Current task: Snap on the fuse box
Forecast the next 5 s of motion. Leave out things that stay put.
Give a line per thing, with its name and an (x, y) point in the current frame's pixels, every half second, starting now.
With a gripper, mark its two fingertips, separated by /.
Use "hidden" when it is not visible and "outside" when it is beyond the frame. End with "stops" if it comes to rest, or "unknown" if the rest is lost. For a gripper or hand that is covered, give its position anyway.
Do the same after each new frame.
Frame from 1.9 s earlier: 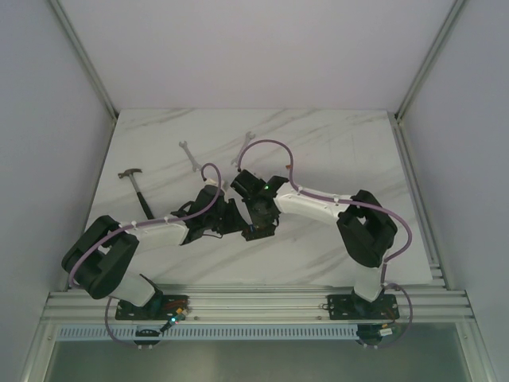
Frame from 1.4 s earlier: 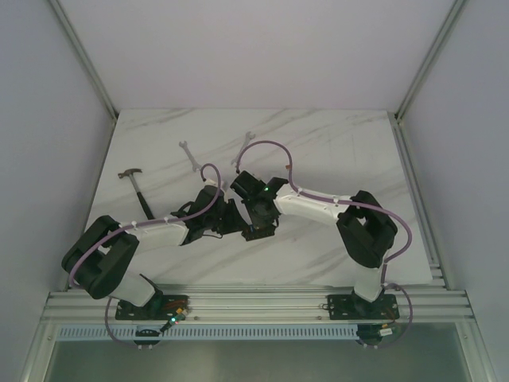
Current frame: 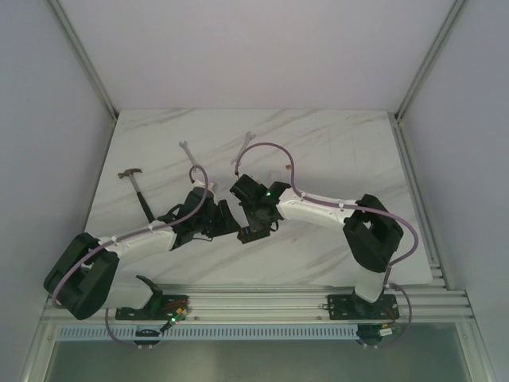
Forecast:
black fuse box: (254, 234) (250, 234) (248, 234) (245, 233) stops
robot's left gripper: (229, 230)/(240, 228) (233, 232)/(242, 230) (234, 231)/(241, 229) (216, 226)/(228, 223) (209, 204)/(220, 202) (208, 200)/(217, 199) (215, 201)/(222, 200) (208, 204)/(219, 204) (206, 205)/(218, 205) (214, 203)/(222, 204) (215, 206)/(223, 207)
robot's right gripper: (256, 229)/(257, 228) (257, 230)/(257, 230) (255, 231)/(255, 231) (241, 221)/(248, 218) (254, 211)/(275, 202) (253, 210)/(276, 200) (254, 210)/(277, 200) (255, 213)/(279, 203) stops

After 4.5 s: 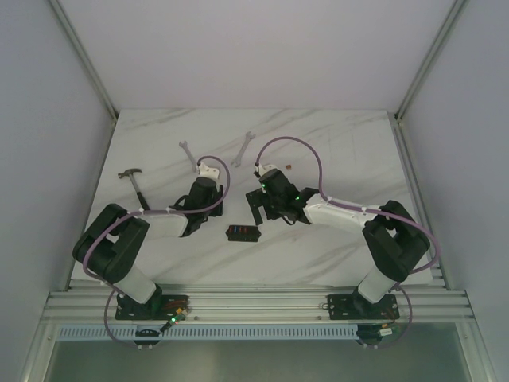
robot's right gripper: (255, 216)/(278, 206) (255, 216)/(278, 206) (255, 216)/(278, 206) (255, 216)/(278, 206) (254, 215)/(278, 205) (255, 216)/(278, 206) (251, 212)/(274, 203) (248, 202)/(270, 196) (249, 204)/(272, 197) stops

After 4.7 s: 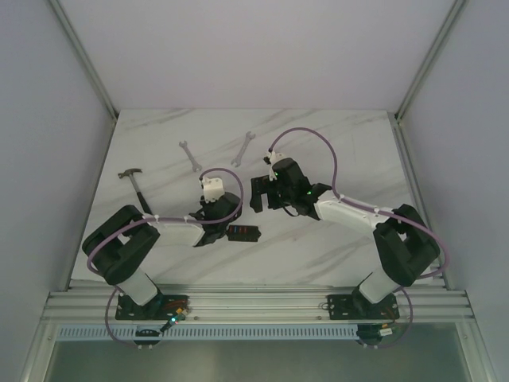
robot's left gripper: (215, 211)/(224, 210) (216, 212)/(223, 210) (217, 212)/(223, 211) (218, 213)/(223, 212) (219, 215)/(224, 214) (222, 206)/(227, 204) (229, 197)/(234, 194) (232, 197)/(236, 193) (212, 200)/(228, 188) (196, 209)/(214, 195) (197, 212)/(216, 198)
robot's right gripper: (251, 204)/(274, 197) (252, 205)/(275, 199) (253, 204)/(276, 197) (253, 204)/(276, 197) (251, 204)/(273, 198) (241, 209)/(262, 202) (239, 214)/(257, 208) (237, 205)/(252, 200) (241, 198)/(255, 190) (242, 201)/(250, 192) (244, 200)/(250, 193)

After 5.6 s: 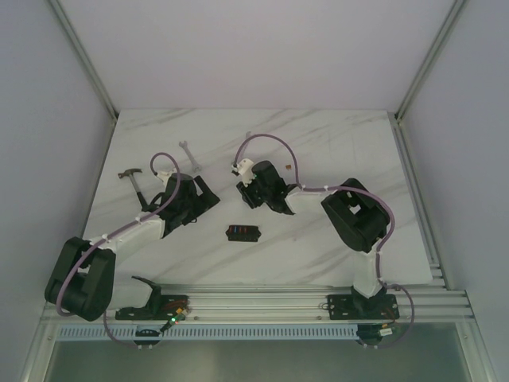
robot's left gripper: (198, 212)/(217, 199) (200, 213)/(219, 200) (200, 214)/(220, 201) (202, 213)/(221, 201) (217, 201)/(230, 192) (231, 194)/(238, 188) (236, 194)/(241, 190) (238, 192)/(241, 190) (240, 191)/(241, 191) (229, 194)/(235, 190) (204, 207)/(217, 197)
robot's right gripper: (244, 199)/(249, 194) (243, 197)/(248, 192) (243, 197)/(248, 192) (245, 200)/(248, 196) (249, 203)/(253, 199) (242, 198)/(245, 194) (240, 197)/(243, 193) (239, 196)/(242, 193) (236, 199)/(238, 196) (234, 200)/(238, 196) (241, 179)/(250, 175)

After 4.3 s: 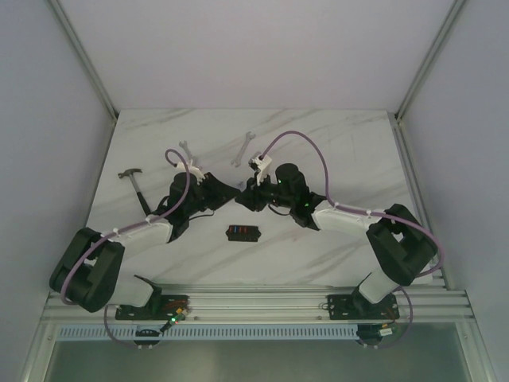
robot's left gripper: (237, 192)/(240, 191) (208, 201)/(219, 193) (199, 209)/(216, 196) (197, 211)/(214, 198) (197, 211)/(214, 198) (197, 211)/(214, 198) (198, 212)/(215, 199) (208, 206)/(222, 194) (219, 200)/(228, 191) (198, 200)/(211, 188) (174, 215)/(189, 198)
robot's right gripper: (235, 199)/(238, 196) (240, 191)/(247, 186) (244, 177)/(255, 175) (244, 173)/(252, 171) (246, 174)/(253, 173) (246, 174)/(252, 173) (249, 181)/(254, 180) (250, 189)/(254, 187) (246, 195)/(250, 194) (222, 205)/(230, 197) (208, 220)/(217, 209)

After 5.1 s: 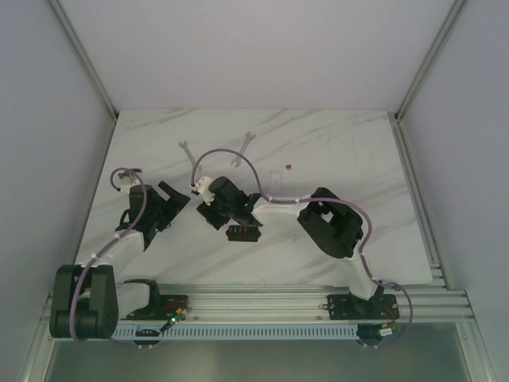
robot's left gripper: (173, 215)/(188, 198) (173, 216)/(188, 200) (179, 214)/(193, 198) (179, 213)/(193, 197) (176, 216)/(190, 199) (177, 217)/(191, 201) (187, 212)/(199, 198) (205, 204)/(214, 193) (212, 202)/(218, 195) (216, 200)/(220, 196) (217, 197)/(218, 197)
robot's right gripper: (209, 221)/(217, 210) (212, 217)/(216, 212) (216, 216)/(218, 213) (215, 215)/(220, 206) (211, 216)/(215, 207) (212, 214)/(213, 209) (218, 218)/(220, 213) (220, 211)/(223, 207) (218, 207)/(221, 204) stops

